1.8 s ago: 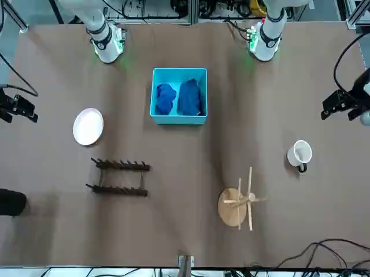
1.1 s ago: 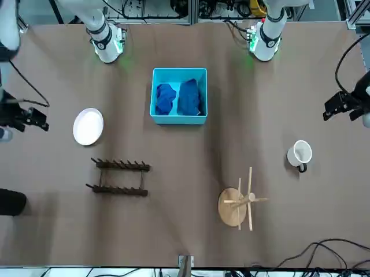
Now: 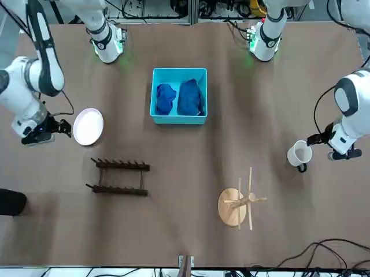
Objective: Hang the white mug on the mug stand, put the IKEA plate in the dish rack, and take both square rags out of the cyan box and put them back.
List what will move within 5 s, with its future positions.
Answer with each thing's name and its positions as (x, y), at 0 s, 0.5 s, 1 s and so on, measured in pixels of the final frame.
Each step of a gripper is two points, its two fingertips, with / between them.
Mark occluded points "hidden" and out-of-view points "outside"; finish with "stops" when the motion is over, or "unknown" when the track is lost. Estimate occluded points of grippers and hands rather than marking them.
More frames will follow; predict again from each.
white mug: (299, 155) (301, 156) (303, 158) (302, 160) (291, 168) (280, 175) (271, 183) (267, 187) (262, 187) (258, 192) (255, 197)
white plate: (88, 126) (88, 127) (88, 128) (85, 128) (71, 123) (58, 118) (54, 114) (65, 131) (71, 146) (77, 155) (80, 163)
left gripper: (71, 137)/(68, 132) (73, 138)/(71, 134) (76, 139)/(74, 136) (75, 138)/(74, 136) (59, 127)/(57, 127) (42, 117)/(41, 118) (43, 106)/(41, 108) (64, 120)/(62, 121) (71, 135)/(69, 136) (77, 145)/(74, 146) (80, 152)/(77, 154)
right gripper: (308, 144)/(318, 145) (309, 147)/(317, 149) (311, 150)/(315, 152) (310, 154)/(312, 156) (300, 162)/(302, 163) (290, 170)/(292, 171) (282, 178)/(284, 180) (277, 183)/(279, 185) (271, 184)/(273, 185) (266, 186)/(270, 190) (266, 184)/(276, 189)

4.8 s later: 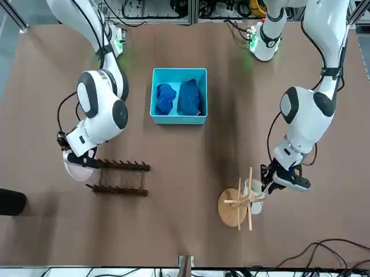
white plate: (80, 160) (80, 167) (81, 172) (85, 173) (87, 173) (89, 173) stops
left gripper: (80, 150)/(77, 151) (80, 156)/(77, 157) (81, 161)/(79, 163) (85, 163)/(83, 164) (88, 163)/(85, 164) (90, 163)/(86, 164) (92, 163)/(86, 165) (95, 164)/(82, 166) (97, 165)/(79, 168) (73, 153)/(49, 153) (51, 142)/(24, 141)
right gripper: (262, 189)/(269, 193) (272, 178)/(287, 184) (279, 161)/(301, 168) (266, 120)/(287, 127) (227, 96)/(242, 108) (209, 96)/(223, 106) (191, 97)/(203, 105) (187, 99)/(199, 106) (186, 103)/(198, 108) (188, 106)/(195, 109) (190, 106)/(193, 107)

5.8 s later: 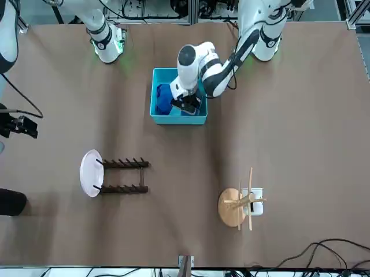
blue rag: (191, 100) (208, 104) (226, 110) (246, 124) (267, 139) (272, 144) (294, 139) (319, 130) (299, 141) (263, 147) (280, 144)
blue rag: (165, 99) (165, 99) (165, 99) (165, 99) (165, 99) (165, 99) (165, 99) (165, 99) (165, 99) (165, 100) (159, 104)
left gripper: (36, 137)/(8, 137) (39, 128)/(13, 127) (49, 117)/(25, 118) (86, 101)/(70, 109) (123, 86)/(116, 100) (148, 89)/(143, 103) (165, 85)/(160, 99) (174, 84)/(163, 95) (172, 91)/(162, 99) (167, 99)/(165, 100) (159, 96)/(157, 98)
right gripper: (190, 102)/(193, 103) (207, 98)/(209, 100) (224, 100)/(226, 101) (244, 122)/(246, 123) (264, 143)/(265, 145) (269, 147)/(271, 149) (293, 140)/(294, 142) (319, 129)/(320, 131) (296, 140)/(298, 142) (258, 145)/(260, 148) (275, 144)/(277, 146)

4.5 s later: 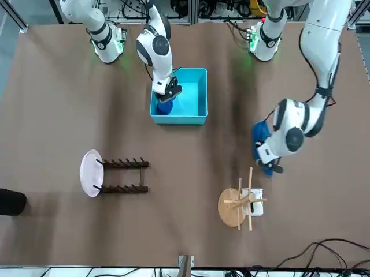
blue rag: (263, 147) (280, 144) (305, 136) (322, 133) (315, 129) (279, 116) (248, 107) (219, 100) (196, 94) (195, 97) (195, 99)
blue rag: (165, 100) (159, 104) (137, 110) (120, 118) (112, 128) (89, 133) (90, 135) (99, 137) (101, 137) (82, 135) (64, 132)
left gripper: (167, 99)/(165, 100) (159, 96)/(157, 98) (136, 97)/(135, 100) (118, 105)/(116, 108) (109, 117)/(107, 119) (82, 122)/(81, 124) (87, 124)/(85, 127) (100, 127)/(98, 129) (105, 129)/(104, 131) (80, 125)/(79, 127) (55, 118)/(54, 121)
right gripper: (258, 145)/(260, 148) (275, 144)/(277, 146) (302, 135)/(304, 138) (320, 130)/(321, 133) (312, 123)/(313, 126) (275, 109)/(277, 111) (244, 101)/(247, 103) (217, 95)/(220, 97) (194, 91)/(199, 93) (189, 97)/(201, 101) (190, 107)/(210, 113)

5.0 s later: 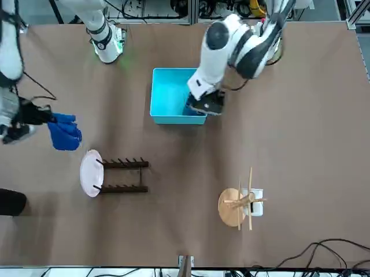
blue rag: (64, 132) (70, 121) (108, 107) (143, 98) (158, 94) (162, 93) (165, 94) (166, 97) stops
left gripper: (55, 118)/(54, 121) (62, 106)/(61, 109) (103, 90)/(102, 93) (146, 80)/(144, 83) (164, 78)/(162, 81) (168, 79)/(166, 81) (168, 82)/(163, 84) (156, 94)/(144, 95) (145, 106)/(125, 106) (86, 129)/(65, 126) (43, 134)/(20, 130)
right gripper: (190, 107)/(210, 113) (240, 123)/(264, 125) (289, 115)/(316, 117) (313, 99)/(342, 100) (317, 98)/(345, 100) (316, 104)/(344, 105) (316, 106)/(344, 107) stops

